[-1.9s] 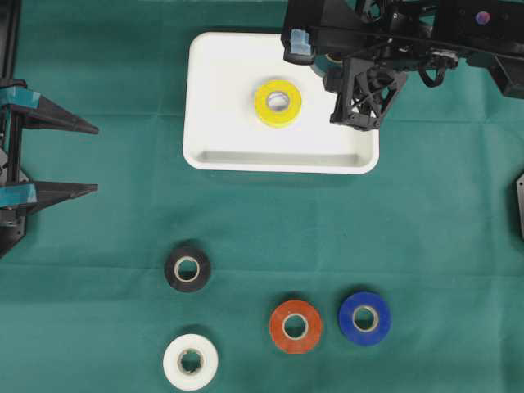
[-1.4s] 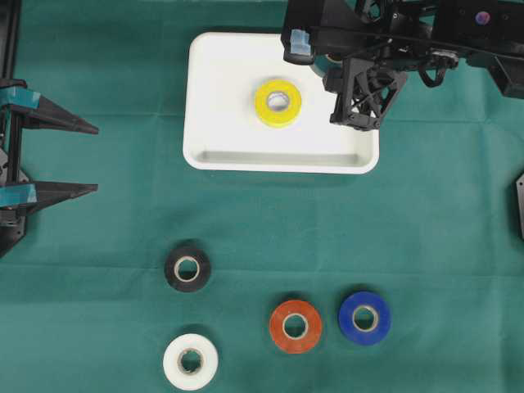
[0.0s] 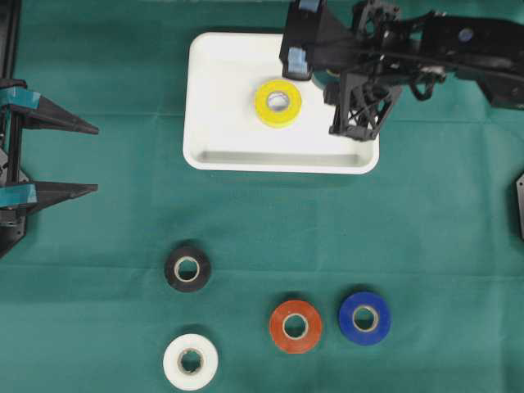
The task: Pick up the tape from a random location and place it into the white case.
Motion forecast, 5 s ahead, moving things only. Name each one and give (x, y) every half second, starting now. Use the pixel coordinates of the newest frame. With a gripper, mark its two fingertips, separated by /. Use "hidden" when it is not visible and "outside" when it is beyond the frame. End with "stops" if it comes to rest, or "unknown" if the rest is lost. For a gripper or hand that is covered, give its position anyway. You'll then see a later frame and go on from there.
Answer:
teal tape roll: (335, 68) (334, 82) (332, 97) (331, 112) stops
robot's right gripper: (320, 93)/(327, 71) (315, 126)/(320, 107) (318, 133)/(323, 115) (317, 140)/(325, 107) (320, 124)/(335, 73) (333, 88)/(352, 30) (309, 161)/(317, 100) (321, 199)/(324, 135) (404, 195)/(403, 127) (438, 216)/(433, 156) (434, 217)/(429, 159)

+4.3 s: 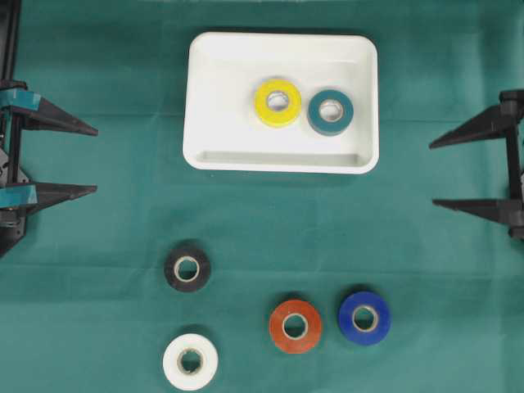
robot's left gripper: (98, 129)/(95, 193) (98, 129)/(95, 194) (98, 129)/(95, 194) (99, 174)/(83, 240) (88, 226)/(58, 290) (103, 246)/(69, 310) (148, 286)/(112, 350) (191, 312)/(156, 376) (204, 308)/(172, 371) (211, 309)/(180, 370) (210, 308)/(180, 369)
robot's right gripper: (436, 207)/(432, 143) (433, 219)/(428, 162) (435, 215)/(431, 158) stops

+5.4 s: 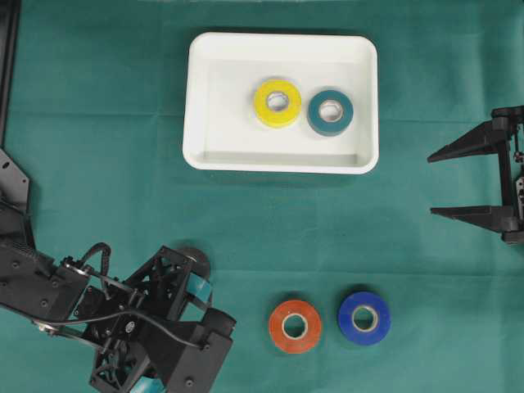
white tape roll: hidden hidden (190, 361) (190, 361) (189, 359) (188, 356) (187, 354) (179, 360) hidden (156, 368) (156, 368)
robot's left gripper: (210, 309)/(179, 369) (212, 308)/(183, 365) (216, 311)/(190, 363) (221, 313)/(194, 361) (214, 314)/(191, 355) (203, 330)/(197, 342) (205, 330)/(198, 343) (204, 340)/(196, 354) (192, 349)/(183, 365) (189, 352)/(179, 369) (189, 352)/(179, 369)

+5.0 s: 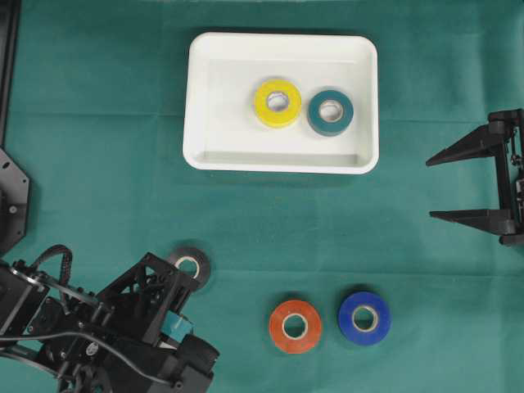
white tape roll: (156, 368) (156, 368) (193, 289) (217, 211) (219, 140) (220, 68) (224, 72) (227, 75) (225, 79) (225, 79) (228, 89)
robot's left gripper: (189, 352)/(179, 369) (190, 351)/(179, 369) (215, 274)/(208, 291) (230, 153)/(229, 170) (222, 53)/(226, 68) (221, 38)/(226, 53) (222, 38)/(226, 53) (228, 46)/(232, 60) (225, 50)/(230, 64) (225, 50)/(230, 64) (225, 63)/(229, 77)

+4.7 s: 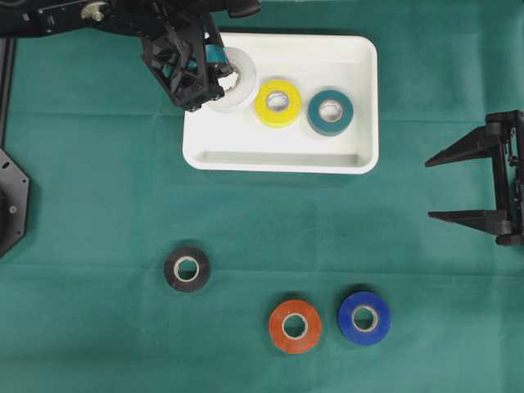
white tape roll: (225, 79) (228, 93) (228, 102) (229, 105) stops
robot's left gripper: (225, 51)/(230, 65) (221, 69)/(226, 82) (222, 81)/(227, 92) (227, 80)/(231, 91) (221, 61)/(237, 107) (220, 60)/(237, 106) (218, 47)/(235, 96) (219, 42)/(236, 94) (255, 128)/(256, 188) (237, 131)/(236, 195) (191, 127)/(186, 198)
robot's right gripper: (432, 218)/(428, 161) (431, 219)/(427, 162) (431, 219)/(427, 162) (431, 219)/(427, 162) (431, 219)/(427, 162) (429, 219)/(426, 163) (429, 220)/(425, 163) (428, 219)/(425, 163) (427, 218)/(423, 160) (424, 215)/(420, 156) (429, 206)/(425, 142)

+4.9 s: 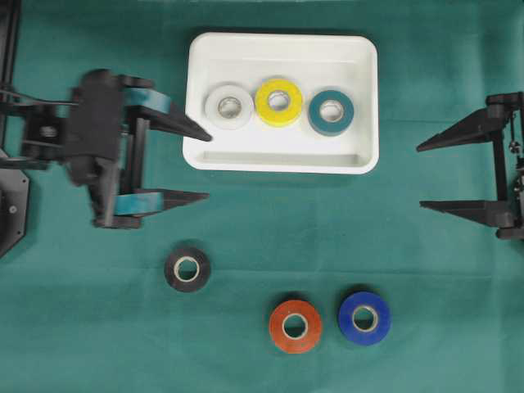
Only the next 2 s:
robot's left gripper: (209, 132)/(205, 202) (145, 116)/(140, 191) (115, 130)/(108, 204) (113, 135)/(106, 207) (113, 135)/(106, 208)
robot's right gripper: (424, 209)/(420, 146) (437, 201)/(432, 138) (449, 201)/(444, 138) (447, 209)/(440, 147) (446, 210)/(440, 148)

